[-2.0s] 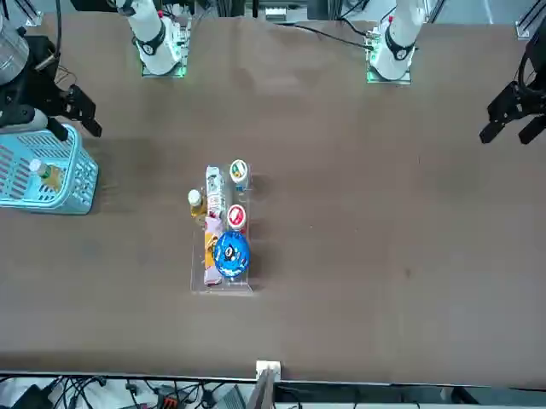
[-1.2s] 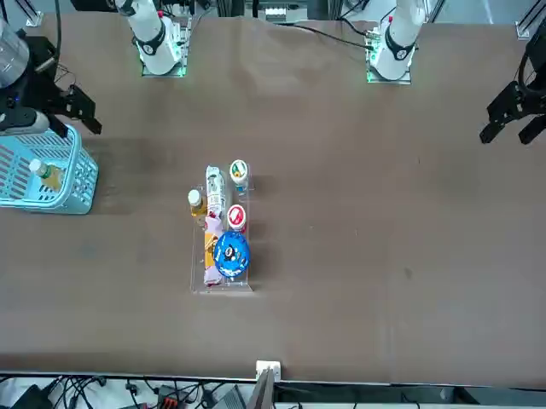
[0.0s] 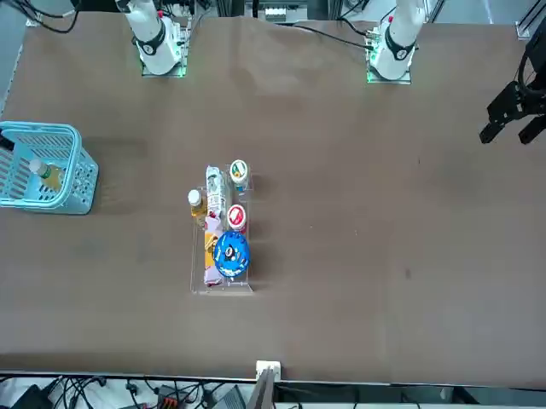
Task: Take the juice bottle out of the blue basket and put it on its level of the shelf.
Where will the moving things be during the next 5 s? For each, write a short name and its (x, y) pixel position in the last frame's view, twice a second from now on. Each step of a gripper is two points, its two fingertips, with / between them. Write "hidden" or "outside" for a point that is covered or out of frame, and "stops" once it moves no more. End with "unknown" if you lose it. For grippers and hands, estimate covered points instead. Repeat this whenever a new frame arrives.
left gripper: (12, 148)/(0, 149) (13, 163)/(0, 163) (26, 166)/(0, 166) (38, 171)/(12, 170) (47, 174)/(21, 171) (50, 175)/(26, 173) (51, 175)/(29, 174) (52, 175)/(32, 174) (53, 175)/(37, 175) (53, 174)/(42, 175) (52, 173)/(43, 176)

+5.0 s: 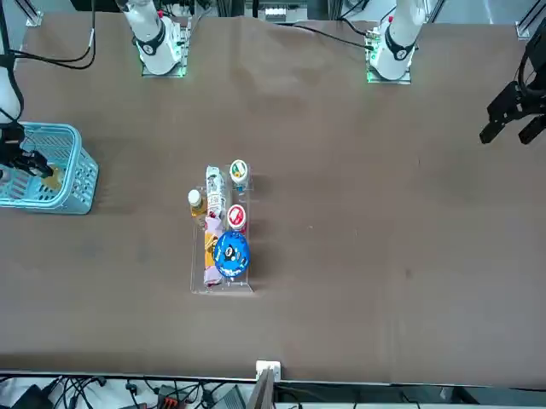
yellow juice bottle with white cap: (49, 175) (46, 174) (20, 163) (19, 159) (68, 184) (106, 206) (134, 220) (157, 232) (179, 242) (193, 245) (197, 246)
left gripper: (52, 173)/(43, 176) (46, 170)/(37, 173) (13, 153)/(3, 159) (11, 149)/(1, 157) (66, 175)/(54, 182) (107, 196)/(95, 203) (134, 211)/(125, 218) (157, 223)/(151, 232) (178, 234)/(174, 244) (191, 237)/(188, 248) (195, 239)/(192, 249)

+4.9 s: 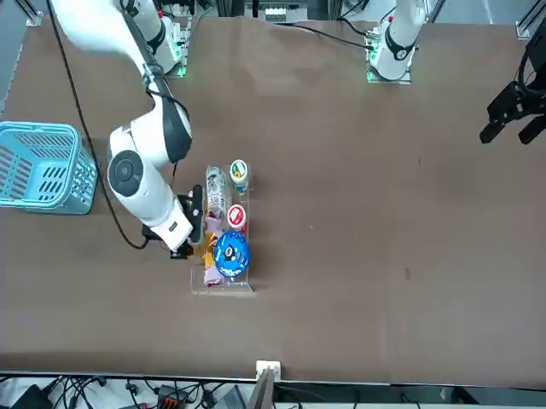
left gripper: (195, 239)/(192, 249) (195, 239)/(192, 250) (195, 239)/(193, 251) (195, 239)/(193, 250) (195, 239)/(194, 250) (197, 237)/(195, 251) (197, 232)/(194, 255) (185, 229)/(181, 259) (158, 221)/(150, 256) (135, 209)/(116, 245) (106, 199)/(76, 224)

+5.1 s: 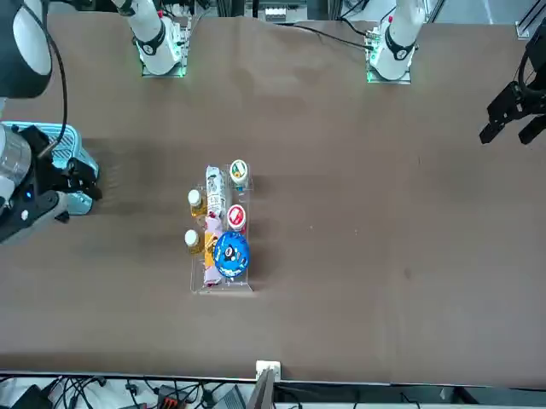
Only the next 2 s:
left gripper: (99, 196)/(66, 219) (78, 174)/(42, 180) (84, 156)/(50, 154) (87, 150)/(53, 149) (89, 147)/(55, 146)

